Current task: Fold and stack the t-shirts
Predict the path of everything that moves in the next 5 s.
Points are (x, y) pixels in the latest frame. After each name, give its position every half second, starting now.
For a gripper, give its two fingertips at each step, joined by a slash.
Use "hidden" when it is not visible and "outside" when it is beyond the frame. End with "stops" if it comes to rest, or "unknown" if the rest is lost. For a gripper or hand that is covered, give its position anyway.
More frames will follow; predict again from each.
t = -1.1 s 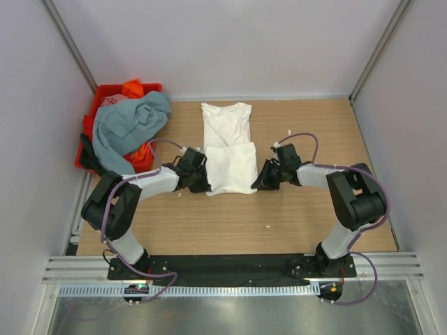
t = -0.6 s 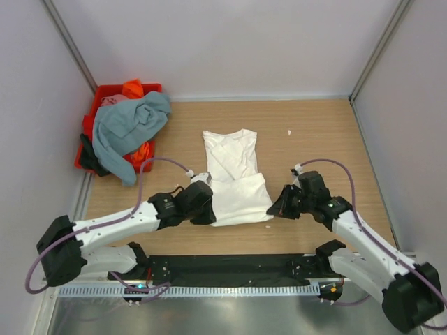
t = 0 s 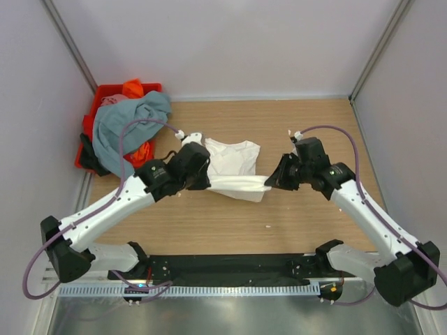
white t-shirt: (233, 170) (230, 165) (230, 150) (230, 148) (230, 151) (234, 160) (236, 166) (237, 169) stops
robot's left gripper: (207, 181)/(207, 181) (203, 151)/(203, 151) (208, 121)/(212, 120) (196, 130)/(215, 123) (199, 145)/(218, 141) (204, 151)/(223, 149) (237, 171)/(250, 172) (246, 190)/(256, 192) (242, 191)/(265, 198) (182, 150)/(211, 152) (167, 170)/(193, 174)
robot's right gripper: (267, 183)/(267, 183) (260, 158)/(260, 158) (255, 128)/(259, 131) (262, 127)/(274, 134) (236, 154)/(238, 156) (240, 173)/(245, 177) (259, 136)/(264, 140) (256, 150)/(260, 153) (254, 141)/(265, 149) (270, 145)/(286, 154) (266, 175)/(279, 183)

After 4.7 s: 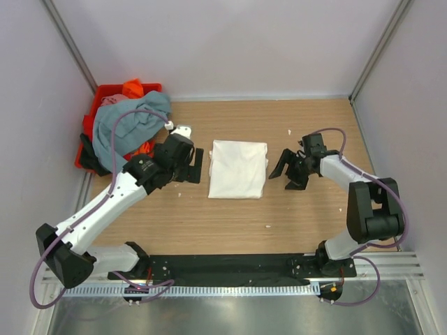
white t-shirt: (237, 170) (238, 169) (260, 155) (302, 131) (321, 129) (337, 126) (337, 126) (337, 125) (336, 120) (335, 116) (335, 115)
robot's left gripper: (169, 169)/(196, 173) (164, 170)/(191, 174) (160, 170)/(187, 173) (162, 171)/(189, 174) (167, 175)/(193, 179) (168, 179)/(193, 183) (168, 177)/(193, 182) (166, 176)/(191, 180) stops
robot's right gripper: (269, 177)/(285, 187) (260, 167)/(270, 174) (278, 154)/(279, 154) (324, 130)/(325, 130) (354, 124)/(356, 124) (349, 108)/(368, 111) (332, 147)/(347, 157) (341, 156)/(354, 163) (349, 142)/(361, 149) (345, 139)/(358, 145) (341, 146)/(359, 155)

